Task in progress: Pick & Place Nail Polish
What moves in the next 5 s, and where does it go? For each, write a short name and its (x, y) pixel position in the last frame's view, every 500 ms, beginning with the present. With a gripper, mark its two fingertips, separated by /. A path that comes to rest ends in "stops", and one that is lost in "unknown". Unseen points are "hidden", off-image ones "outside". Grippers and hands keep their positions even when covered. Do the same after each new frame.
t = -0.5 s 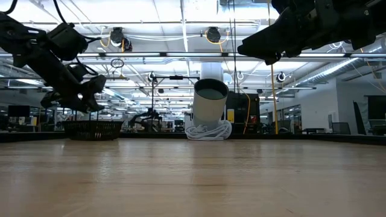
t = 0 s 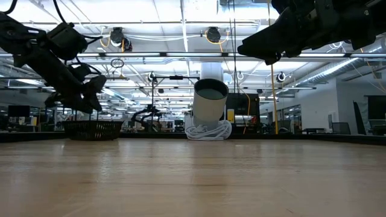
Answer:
robot's left gripper: (93, 112)/(101, 110) (117, 85)/(116, 78) (105, 47)/(99, 40) (89, 44)/(79, 36) (85, 41)/(75, 33) (86, 45)/(76, 37) (84, 43)/(73, 35) (82, 46)/(71, 39) stops
robot's right gripper: (241, 44)/(237, 50) (246, 25)/(241, 33) (250, 20)/(245, 27) (272, 16)/(266, 24) (297, 15)/(290, 24) (316, 12)/(306, 21) (336, 11)/(320, 20) (334, 26)/(318, 34) (330, 34)/(316, 42) stops

